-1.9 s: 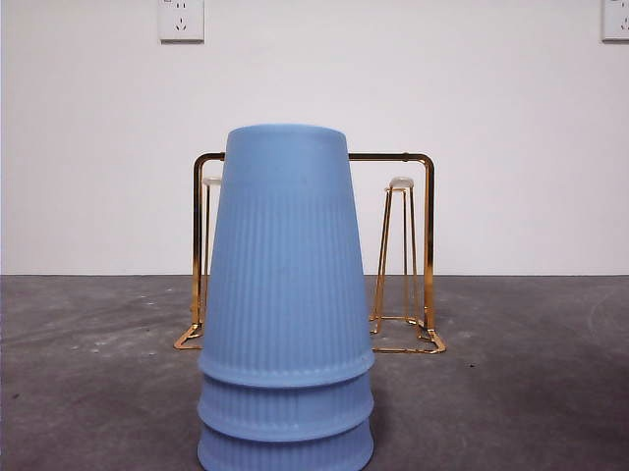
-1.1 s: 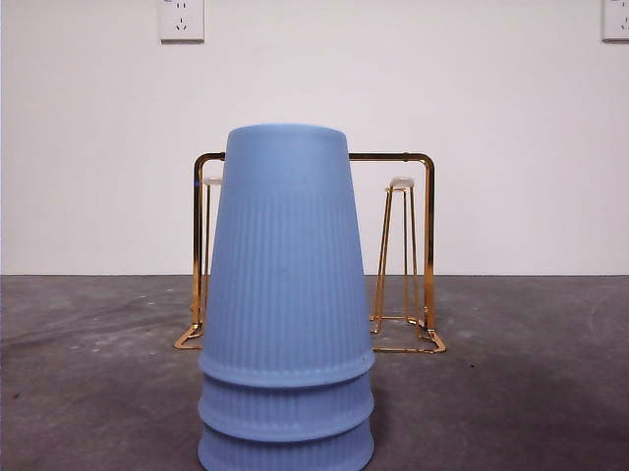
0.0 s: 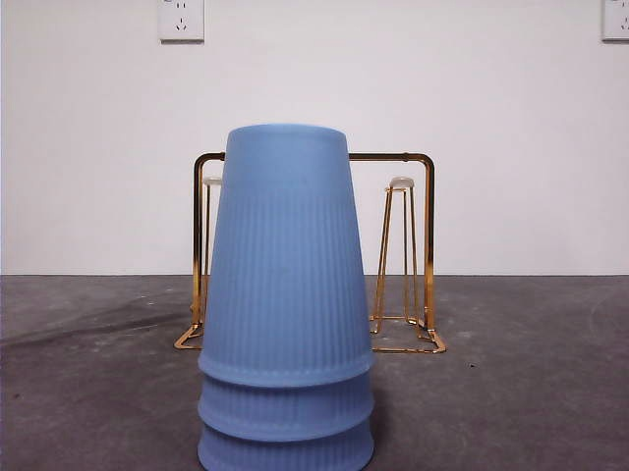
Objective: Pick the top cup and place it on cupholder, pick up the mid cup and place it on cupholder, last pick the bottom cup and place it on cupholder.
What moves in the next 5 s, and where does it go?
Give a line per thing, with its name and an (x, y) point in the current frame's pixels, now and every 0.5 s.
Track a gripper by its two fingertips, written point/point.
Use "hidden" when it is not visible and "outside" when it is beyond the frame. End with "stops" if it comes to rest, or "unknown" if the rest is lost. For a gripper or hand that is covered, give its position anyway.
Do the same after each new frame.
blue ribbed cup: (286, 263) (286, 263) (286, 263) (286, 263) (286, 263) (286, 263) (286, 262) (288, 260) (275, 138) (299, 26) (396, 65)
right gripper: outside outside outside outside (251, 0)/(362, 63) (226, 80)/(336, 137) (218, 158)/(332, 189) (236, 167)/(323, 186) (222, 51)/(321, 91) outside outside

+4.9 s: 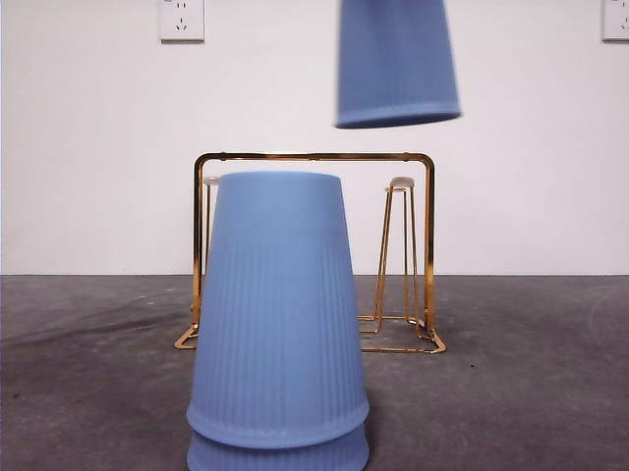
blue ribbed cup: (395, 43) (399, 120) (402, 195) (397, 231) (396, 242) stops
blue ribbed cup: (278, 317) (278, 317) (278, 317) (278, 317) (278, 317) (278, 317) (278, 317) (278, 317) (285, 302) (273, 295) (280, 239)
blue ribbed cup: (278, 363) (278, 363) (278, 363) (278, 363) (278, 363) (278, 363) (278, 363) (278, 363) (287, 349) (277, 356) (292, 359)
left gripper: outside outside outside outside outside (185, 75)/(300, 0) (220, 162)/(338, 88) (221, 226)/(334, 198) (237, 206)/(331, 188) (235, 195)/(319, 177) (238, 149)/(324, 127)
right gripper: outside outside (365, 151)/(422, 153) (363, 176)/(423, 181) outside outside outside outside outside outside outside

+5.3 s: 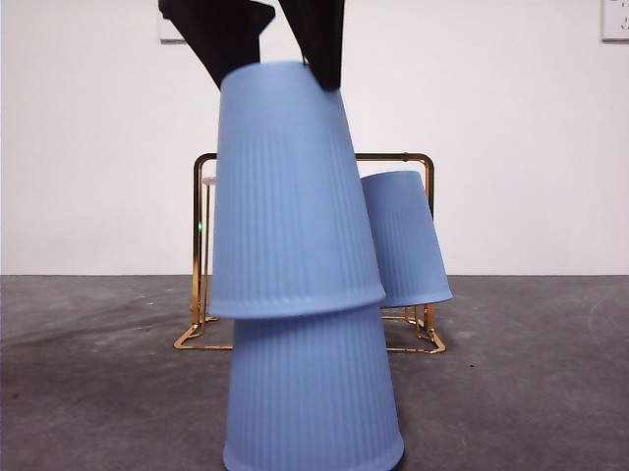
blue ribbed cup: (289, 197) (316, 70) (193, 61) (186, 76) (199, 130) (212, 198) (217, 229) (214, 241) stops
left gripper: (243, 116)/(331, 89) outside outside (148, 17)/(207, 10) (164, 72)/(222, 68) (186, 141)/(241, 141) (196, 170)/(250, 171) (180, 144)/(244, 141) (151, 78)/(220, 67) outside outside

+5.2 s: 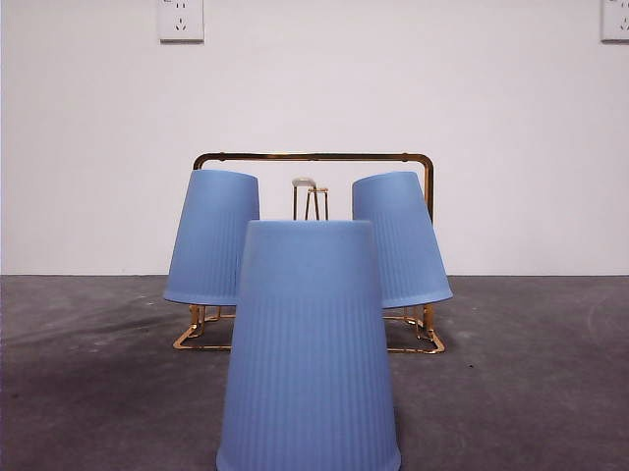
blue ribbed cup: (310, 361) (310, 361) (310, 361) (310, 361) (310, 361) (286, 216) (273, 77) (309, 92) (310, 184) (311, 239) (306, 243)
right gripper: outside outside (260, 22)/(381, 111) (219, 133)/(353, 189) (219, 235)/(371, 264) (221, 123)/(346, 148) (233, 1)/(325, 23) (273, 29)/(349, 36) (272, 133)/(340, 129) (276, 177)/(349, 173) (278, 162)/(360, 160)

